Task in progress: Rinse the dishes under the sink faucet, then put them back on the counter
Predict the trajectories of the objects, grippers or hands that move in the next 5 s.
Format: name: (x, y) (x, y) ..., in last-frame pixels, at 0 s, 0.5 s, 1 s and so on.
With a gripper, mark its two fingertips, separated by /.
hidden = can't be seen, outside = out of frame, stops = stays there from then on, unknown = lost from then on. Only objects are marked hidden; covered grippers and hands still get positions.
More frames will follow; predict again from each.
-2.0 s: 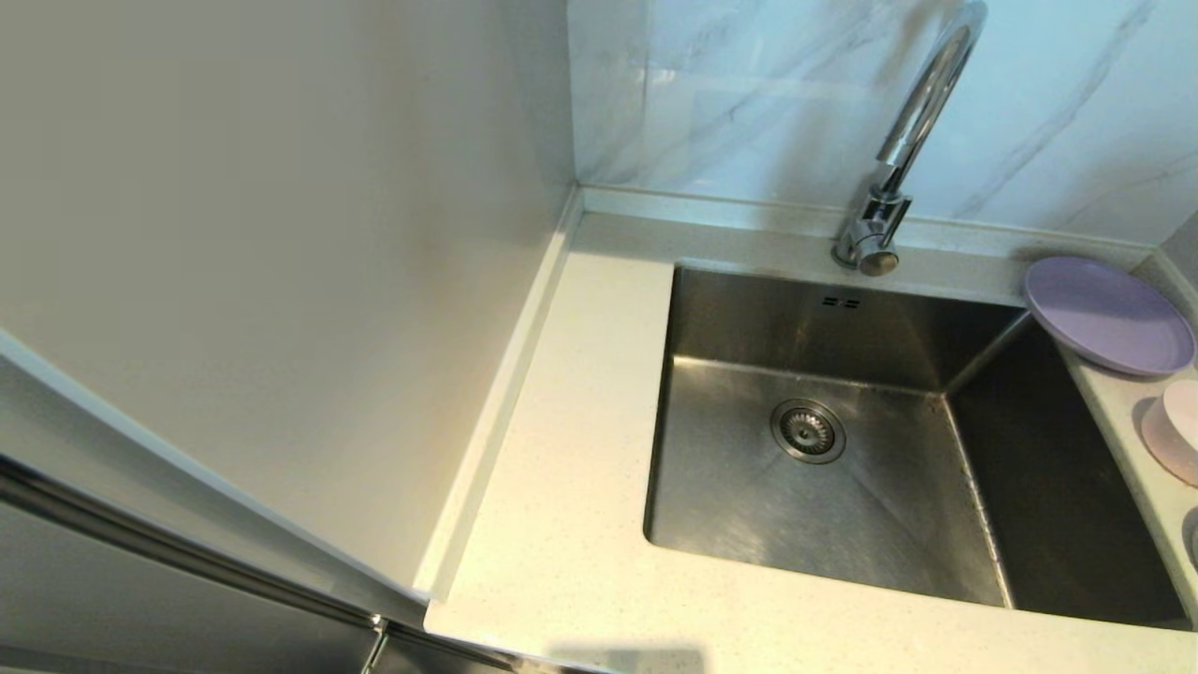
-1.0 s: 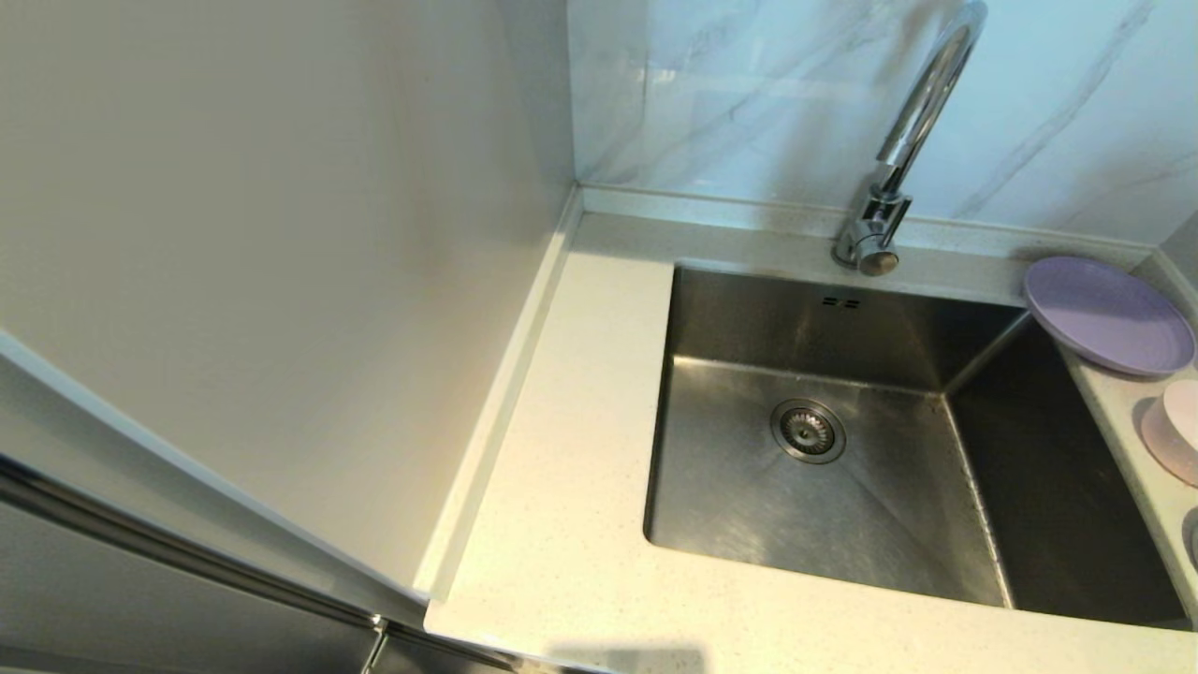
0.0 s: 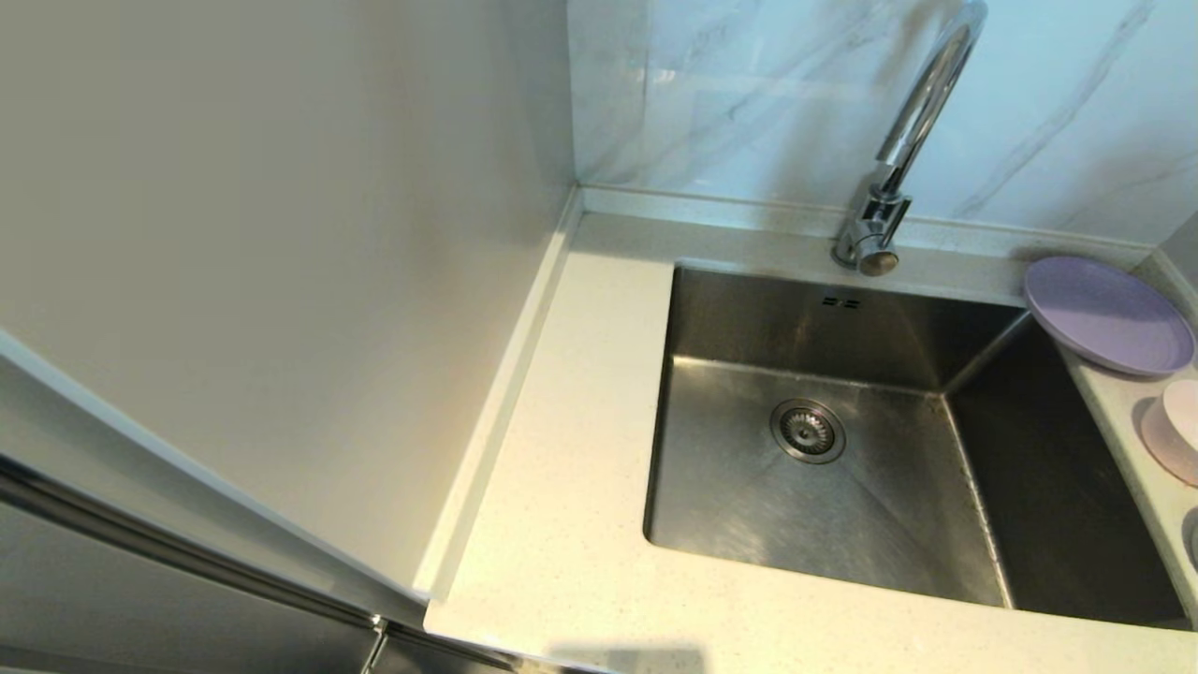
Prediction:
robot's right gripper: outside outside outside outside (1117, 175)/(1118, 176) (1125, 185)/(1125, 187) (1088, 188)/(1087, 190) (992, 203)/(991, 205) (943, 193)/(942, 195) (926, 185)/(926, 186) (915, 201)/(914, 203)

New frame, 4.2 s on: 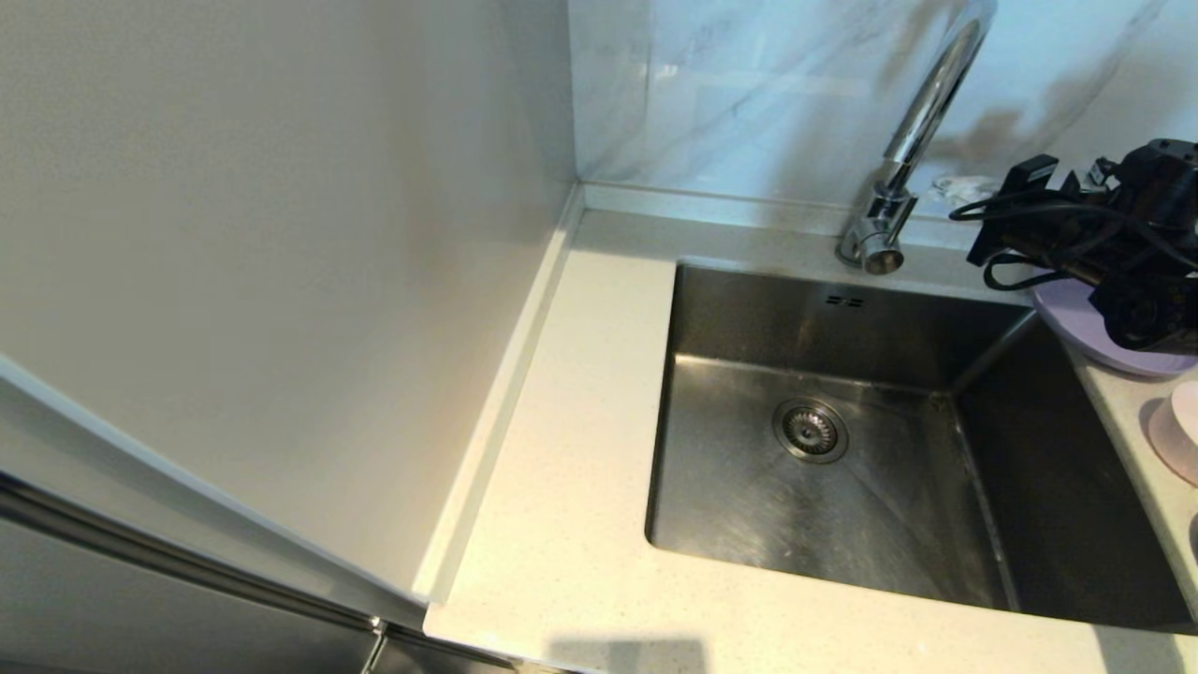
robot's right gripper: (934, 189)/(934, 190) (921, 191)/(920, 193) (911, 207)/(910, 209) (916, 196)/(916, 198) (924, 174)/(923, 175) (882, 186)/(881, 188) (896, 171)/(895, 173) (895, 180)/(895, 182) (895, 201)/(894, 203) (910, 222)/(909, 224) (928, 205)/(927, 207)

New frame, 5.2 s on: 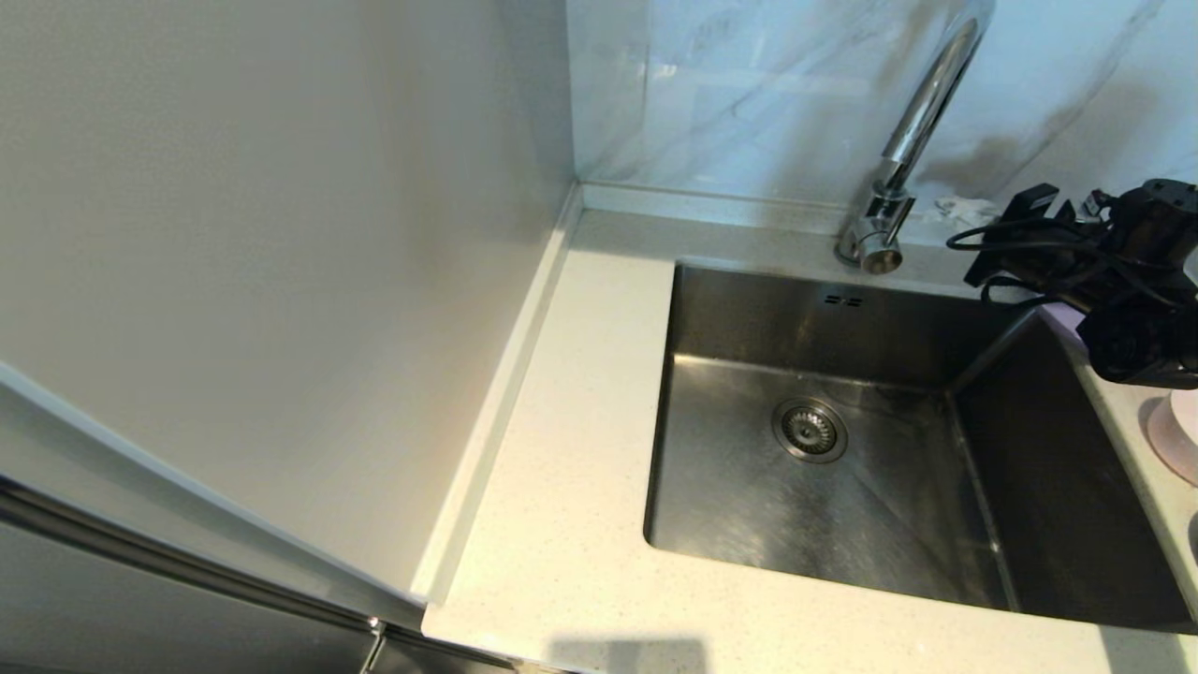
robot's right gripper: (933, 208)/(932, 209) (895, 211)/(895, 213) (883, 211)/(882, 213) (873, 222)/(872, 224) (936, 203)/(936, 205) (1108, 118)/(1107, 121) outside outside outside outside outside

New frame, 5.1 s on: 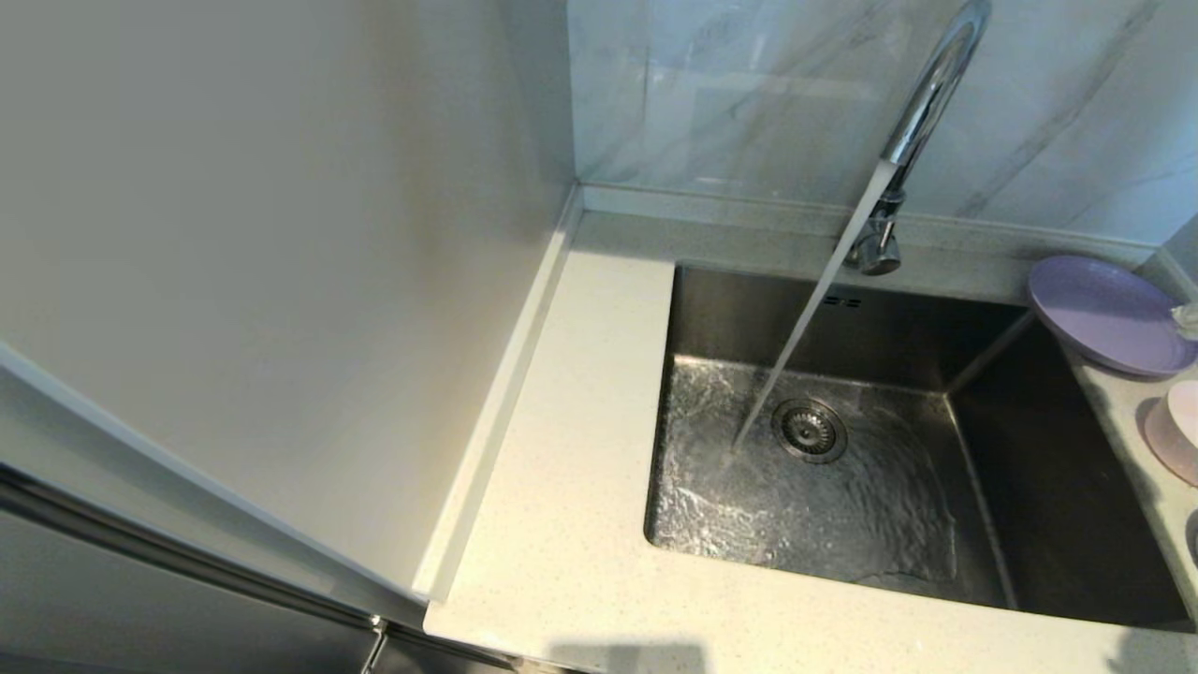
robot's right gripper: (1185, 325)/outside (1122, 321)/outside (1083, 292)/(1186, 260) (1034, 312)/(1132, 281) (1009, 324)/(1098, 288) (1012, 334)/(1104, 298) (1020, 337)/(1108, 303) (1048, 323)/(1076, 313) (1050, 317)/(1052, 316) (1068, 268)/(1071, 267) (1062, 287)/(1129, 269)

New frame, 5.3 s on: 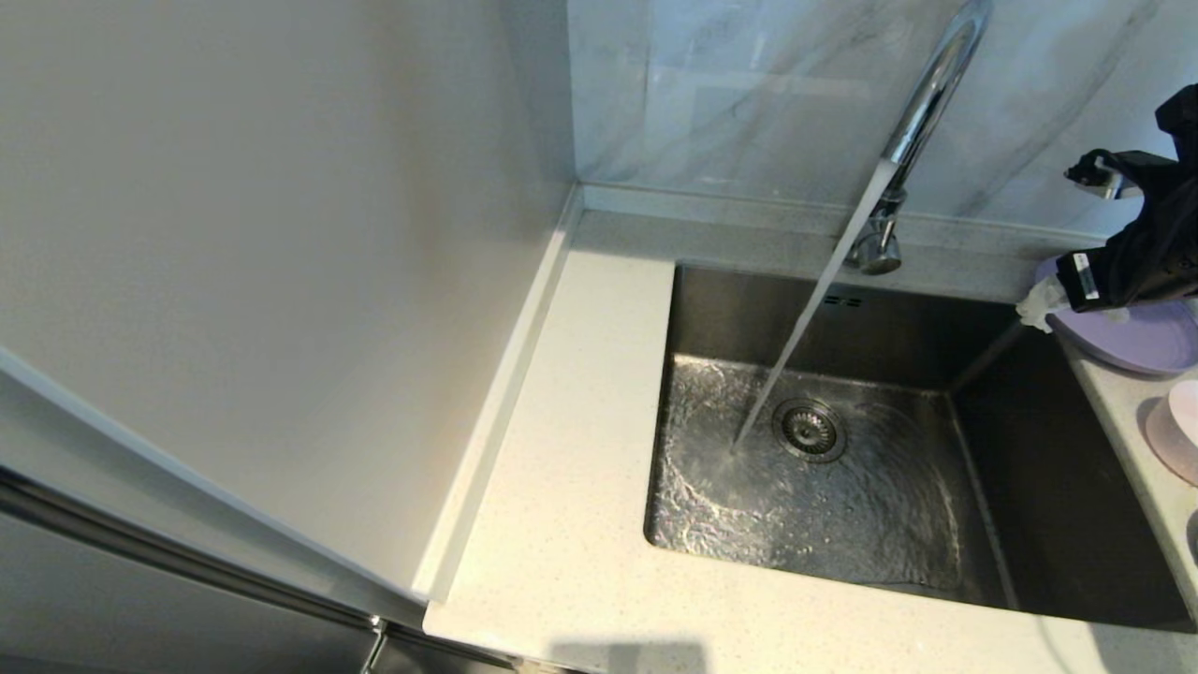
robot's right gripper: (1027, 316)/(1106, 305) (1034, 300)/(1132, 280) (1028, 309)/(1125, 278) (1031, 316)/(1128, 282) (1021, 327)/(1116, 294) (1025, 320)/(1081, 299) (1038, 323)/(1040, 323) (1033, 294)/(1035, 293) (1060, 270)/(1062, 270) (1065, 319)/(1125, 301) (1058, 306)/(1149, 281)

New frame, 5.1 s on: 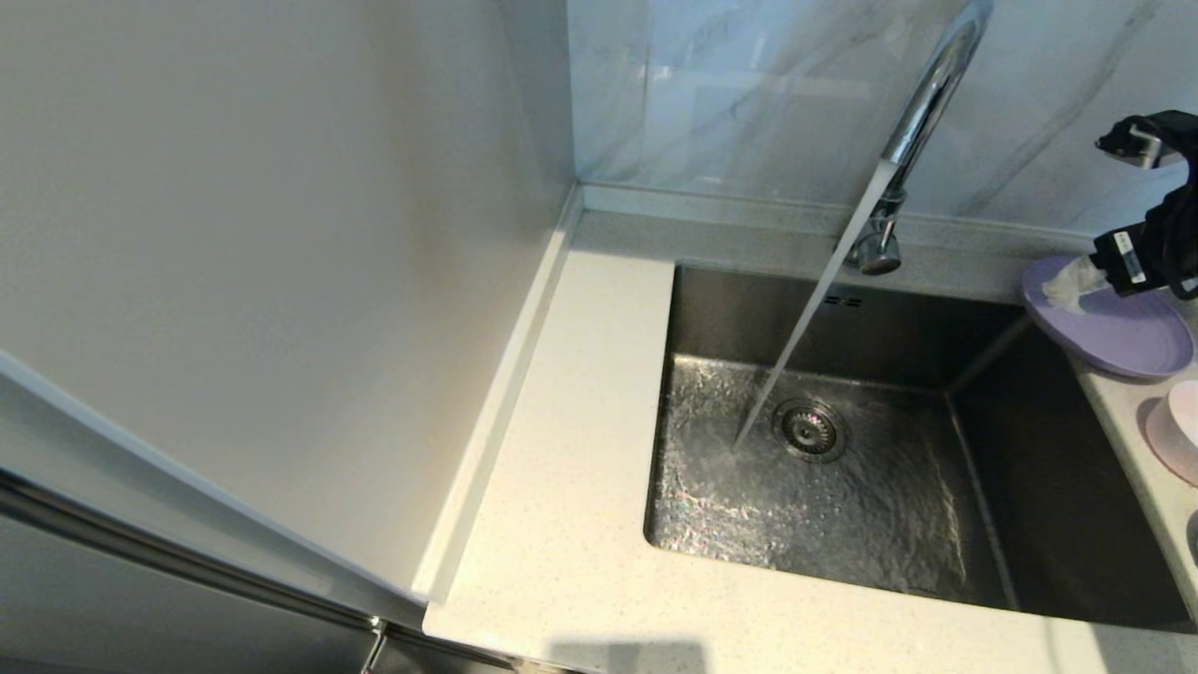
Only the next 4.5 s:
purple plate: (1108, 316) (1108, 316) (1108, 316) (1108, 316) (1108, 316) (1108, 316) (1123, 298) (1133, 276) (1130, 280) (1110, 305)
robot's right gripper: (1052, 299)/(1145, 274) (1035, 303)/(1139, 273) (999, 335)/(1093, 299) (997, 329)/(1088, 288) (1001, 333)/(1091, 292) (1027, 336)/(1120, 295) (1042, 321)/(1081, 303) (1048, 294)/(1050, 293) (1048, 275)/(1050, 274) (1043, 329)/(1045, 327)

